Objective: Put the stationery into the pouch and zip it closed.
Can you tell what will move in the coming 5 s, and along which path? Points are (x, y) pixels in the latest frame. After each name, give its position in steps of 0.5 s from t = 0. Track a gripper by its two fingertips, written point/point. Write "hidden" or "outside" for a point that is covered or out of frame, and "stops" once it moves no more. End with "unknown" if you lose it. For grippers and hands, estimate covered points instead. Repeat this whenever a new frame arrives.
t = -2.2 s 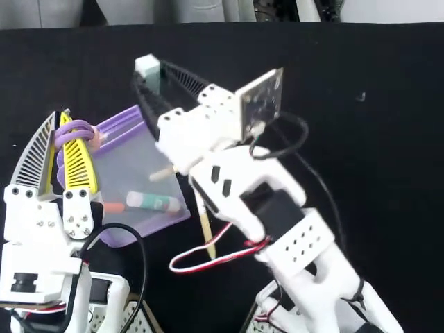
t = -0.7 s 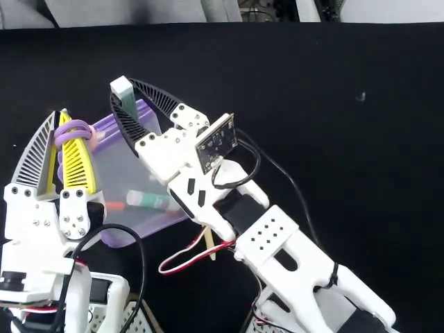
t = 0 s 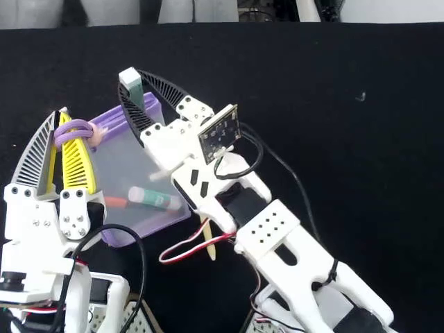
purple mesh pouch: (123, 170) (123, 173) (124, 176) (134, 202) (134, 203) (130, 202) (124, 200) (122, 198) (119, 196) (120, 193) (123, 193)
white and teal eraser: (132, 89) (139, 90) (128, 96) (137, 193) (137, 194) (137, 194) (135, 190) (135, 186) (135, 184) (137, 182) (142, 182)
green and white glue stick: (155, 198) (153, 203) (154, 201) (166, 214) (167, 214) (163, 212) (155, 207) (153, 205) (153, 204) (155, 205) (159, 205)
orange-capped marker: (137, 205) (137, 210) (139, 211) (166, 223) (166, 223) (159, 222) (149, 219) (143, 217) (142, 216) (144, 219) (152, 219)
left gripper: (54, 111)/(61, 112) (55, 111)/(62, 112) (54, 111)/(62, 111) (40, 117)/(50, 117) (40, 117)/(50, 117) (41, 113)/(50, 113) (42, 109)/(49, 109) (55, 109)/(62, 109) (72, 109)/(78, 110) (80, 111)/(86, 110) (96, 113)/(101, 112)
right gripper: (120, 83)/(137, 70) (126, 83)/(144, 69) (117, 96)/(134, 84) (122, 100)/(169, 66) (190, 126)/(223, 87) (200, 163)/(226, 130) (201, 167)/(219, 132) (198, 171)/(208, 139) (198, 173)/(207, 142) stops

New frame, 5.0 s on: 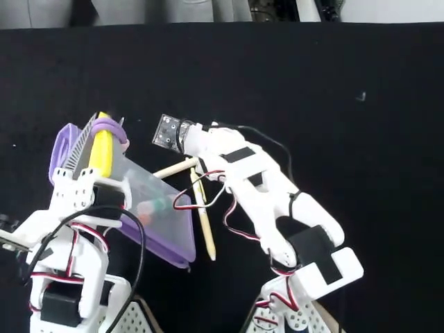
purple mesh pouch: (123, 193) (121, 194) (118, 195) (115, 196) (115, 196) (115, 196) (121, 196) (130, 194) (158, 219) (170, 218) (180, 202)
cream and white pen: (189, 163) (189, 163) (189, 163) (188, 164) (186, 160) (184, 154) (181, 132) (176, 101) (236, 21) (271, 10) hidden
green and white glue stick: (159, 205) (157, 205) (154, 205) (153, 205) (153, 205) (153, 205) (156, 205) (162, 205) (178, 225) hidden hidden
orange-capped marker: (152, 219) (149, 219) (146, 219) (144, 219) (144, 219) (144, 219) (149, 219) (156, 219) (179, 243) hidden hidden
left gripper: (96, 113)/(101, 112) (74, 114)/(80, 112) (53, 114)/(58, 112) (35, 114)/(41, 112) (35, 114)/(41, 112) (35, 114)/(41, 112) (57, 112)/(63, 110) (92, 107)/(99, 107) (160, 138)/(168, 142) (168, 143)/(174, 147) (159, 90)/(165, 94)
right gripper: (198, 173)/(207, 143) (194, 173)/(200, 144) (190, 173)/(193, 145) (184, 172)/(184, 151) (180, 166)/(181, 153) (178, 159)/(179, 148) (173, 135)/(176, 125) (166, 99)/(173, 90) (226, 17)/(239, 11) (261, 0)/(275, 0) outside

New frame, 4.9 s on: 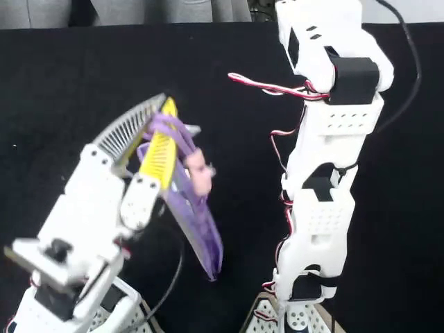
purple mesh pouch: (183, 203) (168, 200) (154, 197) (158, 145) (159, 107) (152, 112) (135, 122) (156, 126) (166, 139) (176, 152) (181, 158)
white and teal eraser: hidden hidden hidden hidden (179, 116) (171, 113) (151, 111) (169, 111) (184, 121) (199, 131) (207, 136)
cream and white pen: hidden hidden hidden hidden hidden hidden (286, 17) (239, 31) (261, 33) (282, 34) (288, 38)
green and white glue stick: hidden hidden hidden hidden (162, 140) (158, 139) (153, 142) (160, 118) (167, 131) (174, 145) (178, 152)
orange-capped marker: hidden hidden hidden hidden (151, 143) (147, 148) (139, 153) hidden hidden hidden (164, 167)
left gripper: (164, 94)/(171, 98) (135, 75)/(142, 77) (106, 56)/(113, 56) (103, 12)/(112, 13) (113, 0)/(123, 0) (110, 0)/(120, 0) (82, 50)/(92, 53) (103, 108)/(110, 109) (93, 114)/(100, 115) (84, 120)/(91, 120) (76, 123)/(83, 123)
right gripper: outside outside outside outside outside outside outside (237, 0)/(253, 0) (257, 3)/(278, 2) (277, 6)/(303, 4) (280, 15)/(309, 12)

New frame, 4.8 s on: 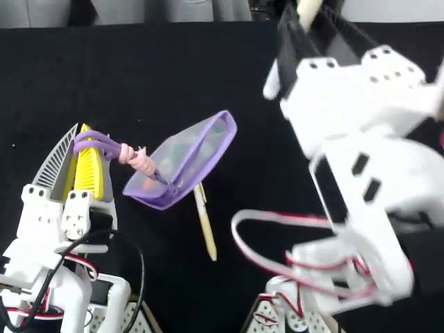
purple mesh pouch: (182, 160) (180, 156) (179, 153) (177, 150) (166, 140) (166, 140) (167, 144) (167, 152) (160, 158) (153, 164) (148, 169)
white and teal eraser: (208, 137) (205, 136) (202, 136) (198, 135) (186, 127) hidden hidden (188, 139) (186, 146) (184, 153) (182, 159)
cream and white pen: (295, 35) (277, 43) (258, 50) (240, 58) (209, 68) (193, 71) (181, 108) (172, 155) (163, 163) (155, 170) (148, 176)
green and white glue stick: (178, 153) (177, 151) (177, 150) (177, 149) (173, 144) hidden hidden hidden hidden hidden (157, 154)
orange-capped marker: (165, 167) (163, 166) (162, 164) (160, 163) hidden hidden hidden hidden hidden hidden (141, 157)
left gripper: (78, 123)/(85, 123) (74, 122)/(80, 122) (69, 121)/(76, 121) (65, 119)/(72, 119) (41, 116)/(49, 115) (44, 115)/(51, 114) (44, 115)/(51, 114) (43, 115)/(50, 114) (34, 112)/(41, 111) (26, 110)/(33, 109) (19, 108)/(25, 106)
right gripper: (289, 8)/(318, 6) (268, 26)/(297, 21) (247, 43)/(276, 37) (226, 61)/(255, 53) (197, 62)/(221, 56) (181, 64)/(203, 58) (181, 64)/(215, 53) (192, 66)/(239, 47) (200, 93)/(247, 70) (207, 121)/(255, 94) (218, 152)/(264, 121)

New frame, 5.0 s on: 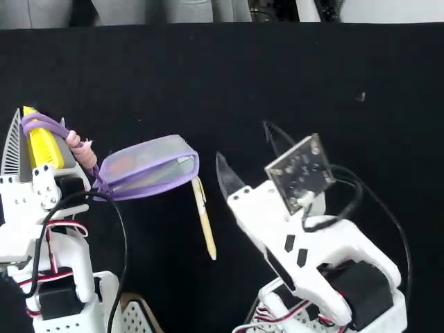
purple mesh pouch: (148, 169) (148, 170) (148, 170) (140, 161) (137, 154) (137, 148) (135, 153) (130, 164) (113, 164) (105, 164) (105, 164)
white and teal eraser: (182, 159) (182, 160) (182, 160) hidden hidden hidden hidden (164, 162) (152, 163) (147, 164) (147, 164)
cream and white pen: (148, 176) (148, 176) (148, 176) (136, 167) (134, 160) (137, 153) (136, 158) (132, 171) (106, 165) (96, 162) (96, 162)
green and white glue stick: (157, 154) (157, 154) (157, 154) (155, 151) (155, 148) (157, 144) (152, 148) (142, 156) (142, 152) stops
orange-capped marker: (141, 157) (141, 158) (141, 158) hidden hidden (142, 144) (138, 148) (130, 155) (127, 147) (126, 144) (126, 144)
left gripper: (19, 108)/(25, 106) (24, 101)/(31, 99) (31, 99)/(36, 96) (26, 102)/(32, 100) (24, 104)/(30, 102) (25, 104)/(32, 102) (16, 105)/(20, 103) (0, 107)/(1, 104) (0, 121)/(0, 116) (0, 123)/(0, 118) (0, 118)/(0, 114)
right gripper: (218, 152)/(264, 121) (212, 195)/(255, 166) (181, 203)/(223, 177) (170, 182)/(207, 150) (170, 172)/(203, 139) (178, 171)/(208, 139) (189, 173)/(221, 141) (201, 179)/(238, 146) (195, 186)/(229, 157) (188, 191)/(220, 168) (193, 186)/(211, 176)

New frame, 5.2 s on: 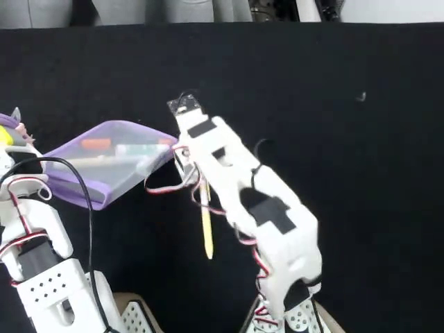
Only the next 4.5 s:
purple mesh pouch: (105, 164) (105, 163) (125, 151) (146, 151) (140, 147) (142, 150) (143, 154) (141, 155) (137, 139) (132, 128)
white and teal eraser: (147, 164) (147, 164) (164, 149) (178, 142) (173, 140) hidden hidden hidden hidden hidden
cream and white pen: (96, 162) (96, 161) (119, 153) (146, 155) (141, 153) (141, 157) (141, 160) (139, 160) (134, 146) (128, 144)
yellow click pen: (205, 212) (205, 212) (223, 189) (234, 112) (210, 91) (191, 113) (171, 136) (148, 153) (141, 142) (134, 140)
green and white glue stick: (142, 150) (142, 149) (146, 146) (160, 149) (156, 148) (156, 150) (156, 152) (153, 153) hidden hidden
orange-capped marker: (126, 144) (126, 142) (129, 148) (148, 150) (141, 149) (142, 152) (143, 155) (141, 155) (142, 142) hidden
left gripper: (0, 116)/(0, 112) (0, 108)/(0, 105) (37, 67)/(43, 65) (53, 62)/(60, 60) (34, 63)/(40, 62) (36, 65)/(42, 63) (38, 66)/(44, 65) (39, 67)/(45, 66) (35, 50)/(41, 48) (45, 19)/(52, 17)
right gripper: (197, 182)/(207, 179) (197, 182)/(207, 179) (219, 153)/(230, 151) (234, 78)/(251, 73) (214, 57)/(232, 51) (192, 73)/(213, 62) (169, 90)/(194, 73) (148, 105)/(185, 80) (171, 98)/(220, 70) (160, 98)/(201, 68)

